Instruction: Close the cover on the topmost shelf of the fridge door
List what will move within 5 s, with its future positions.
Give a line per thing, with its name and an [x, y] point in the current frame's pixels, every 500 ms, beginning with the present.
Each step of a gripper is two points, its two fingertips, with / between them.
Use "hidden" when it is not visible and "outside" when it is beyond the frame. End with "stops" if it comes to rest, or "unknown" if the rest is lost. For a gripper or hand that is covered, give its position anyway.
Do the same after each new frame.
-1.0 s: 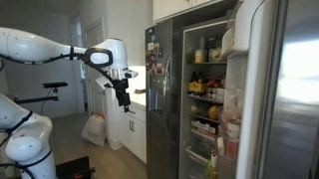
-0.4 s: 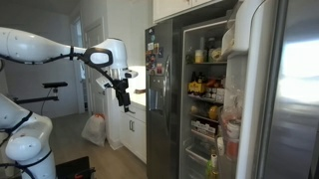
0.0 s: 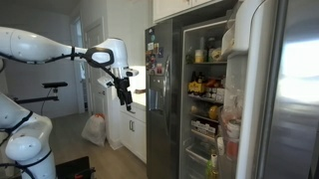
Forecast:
gripper: [130, 110]/[123, 105] [152, 99]/[144, 97] [173, 86]/[164, 86] [183, 65]/[175, 69] [194, 49]/[189, 56] [198, 32]/[196, 41] [200, 19]/[200, 29] [205, 8]/[206, 20] outside/[215, 14] outside/[223, 13] [233, 1]/[231, 9]

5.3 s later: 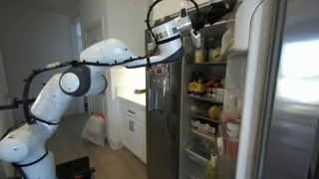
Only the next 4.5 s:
clear plastic compartment cover: [233, 13] [231, 18] [229, 22] [227, 26] [228, 30] [228, 34] [228, 37] stops
gripper: [235, 5]/[234, 8] [236, 8]/[236, 8] [232, 17]/[231, 17] [226, 26]/[226, 27] [224, 38]/[224, 38] [220, 50]/[220, 50] [203, 61]/[203, 61] [186, 68]/[186, 68] [175, 70]/[172, 71] [175, 70]/[171, 70]

